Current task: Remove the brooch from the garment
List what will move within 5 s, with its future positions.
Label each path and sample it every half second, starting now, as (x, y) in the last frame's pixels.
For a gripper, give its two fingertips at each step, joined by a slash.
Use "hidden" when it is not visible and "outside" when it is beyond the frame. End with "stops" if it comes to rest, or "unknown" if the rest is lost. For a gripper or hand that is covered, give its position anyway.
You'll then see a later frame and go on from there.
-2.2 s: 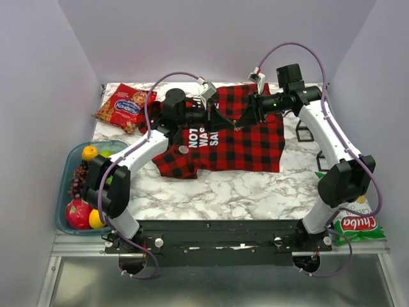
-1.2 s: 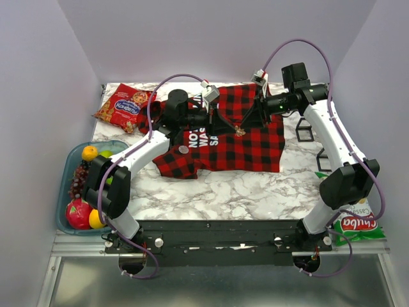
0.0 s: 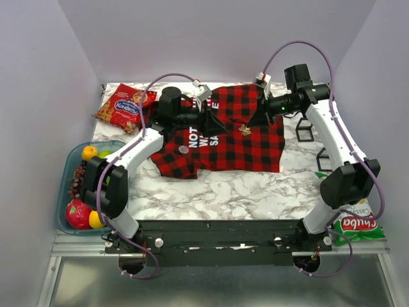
gold leaf brooch: (245, 130) (279, 125) (306, 125) hidden hidden hidden hidden hidden hidden (305, 134) hidden
robot's left gripper: (225, 125)/(227, 131) (205, 133)/(208, 141) (198, 130)/(202, 138) (197, 130)/(202, 138) (197, 130)/(201, 137) (196, 130)/(201, 137) (196, 130)/(201, 137) (196, 130)/(201, 138) (196, 130)/(201, 138) (190, 138)/(194, 145) (182, 144)/(187, 149)
robot's right gripper: (247, 125)/(247, 125) (291, 121)/(291, 121) (306, 124)/(306, 124) (309, 125)/(309, 125) (308, 124)/(308, 124) (308, 127)/(308, 127) (308, 129)/(308, 129) (304, 130)/(304, 130) (302, 132)/(303, 130) (276, 120)/(289, 106) (244, 122)/(254, 109)

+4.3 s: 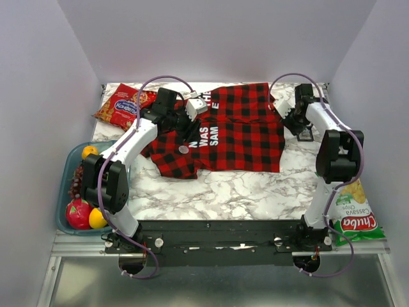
round silver brooch: (183, 150) hidden hidden hidden hidden (185, 150) (184, 152) (186, 153) (199, 154) (204, 155) hidden
red and black plaid shirt: (217, 131) (217, 131) (217, 131) (217, 131) (217, 131) (217, 131) (217, 131) (218, 133) (220, 137) stops
robot's left gripper: (196, 131)/(201, 138) (184, 141)/(189, 147) (181, 143)/(185, 149) (183, 150)/(183, 159) (185, 139)/(187, 147) (185, 144)/(188, 150) (187, 146)/(187, 146) (188, 147)/(188, 147) (201, 148)/(201, 148) stops
robot's right gripper: (293, 134)/(295, 131) (256, 104)/(268, 88) (244, 124)/(254, 110) (245, 125)/(255, 111) (245, 126)/(255, 112) (245, 128)/(256, 114) (245, 128)/(256, 114) (243, 129)/(253, 115) (228, 150)/(233, 134) (210, 159)/(208, 142) (202, 155)/(201, 152)

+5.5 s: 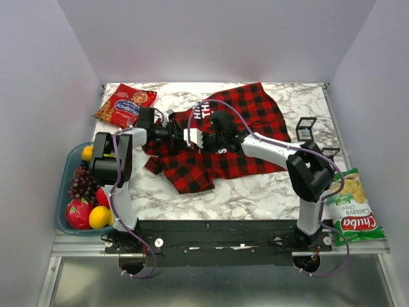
robot's left gripper: (191, 145)/(194, 141) (182, 149)/(185, 149) (185, 153)/(187, 154) (190, 153)/(191, 154) stops
robot's right gripper: (196, 149)/(196, 149) (198, 158)/(198, 158) (199, 161)/(199, 161) (196, 159)/(196, 159) (195, 159)/(195, 159) (195, 159)/(195, 159) (201, 154)/(203, 150) (200, 155)/(202, 149) (197, 161)/(199, 155) stops

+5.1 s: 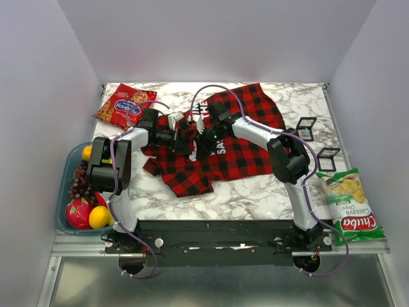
robot's left gripper: (192, 152)/(192, 152) (192, 152)/(192, 152) (192, 156)/(192, 156) (194, 163)/(194, 163) (182, 154)/(184, 154) (185, 151)/(188, 151) (187, 156)/(189, 156) (191, 155)/(191, 155) (190, 164)/(190, 164) (188, 144)/(188, 144) (182, 111)/(182, 111)
robot's right gripper: (196, 159)/(198, 156) (196, 158)/(197, 157) (196, 159)/(197, 158) (193, 156)/(196, 154) (212, 145)/(216, 142) (222, 145)/(226, 140) (225, 146)/(230, 140) (226, 145)/(231, 140) (229, 145)/(234, 139) (231, 145)/(236, 139) (232, 141)/(236, 136)

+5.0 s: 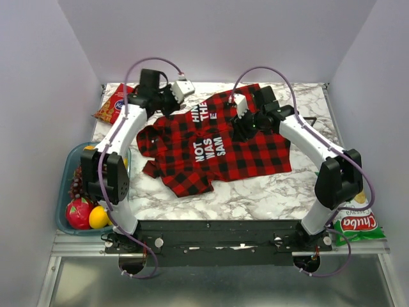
round silver brooch: hidden (206, 124) (209, 119) (210, 112) (210, 112) (210, 112) (210, 112) (211, 113) (212, 113) (214, 115) (215, 117)
robot's left gripper: (182, 110)/(182, 110) (203, 124)/(203, 124) (206, 117)/(206, 117) (206, 111)/(206, 111) (207, 112)/(207, 112) (207, 112)/(207, 112) (208, 113)/(208, 113) (209, 113)/(209, 113) (211, 114)/(211, 114) (212, 116)/(212, 116) (213, 118)/(213, 118)
robot's right gripper: (232, 140)/(236, 135) (217, 117)/(220, 110) (215, 119)/(217, 113) (213, 121)/(215, 116) (211, 118)/(214, 114) (211, 117)/(214, 114) (210, 116)/(215, 113) (211, 116)/(216, 113) (213, 115)/(219, 113) (215, 117)/(220, 116) (216, 119)/(221, 118)

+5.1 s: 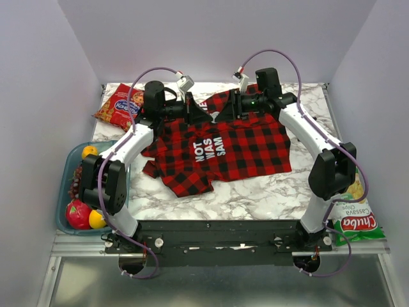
robot's right gripper: (217, 119)/(222, 119) (226, 114)/(229, 114) (228, 120)/(230, 116) (222, 118)/(224, 115) (221, 117)/(222, 114) (220, 116)/(222, 113) (220, 114)/(222, 112) (216, 116)/(220, 112) (217, 113)/(223, 110) (218, 113)/(224, 113) (220, 112)/(226, 112)

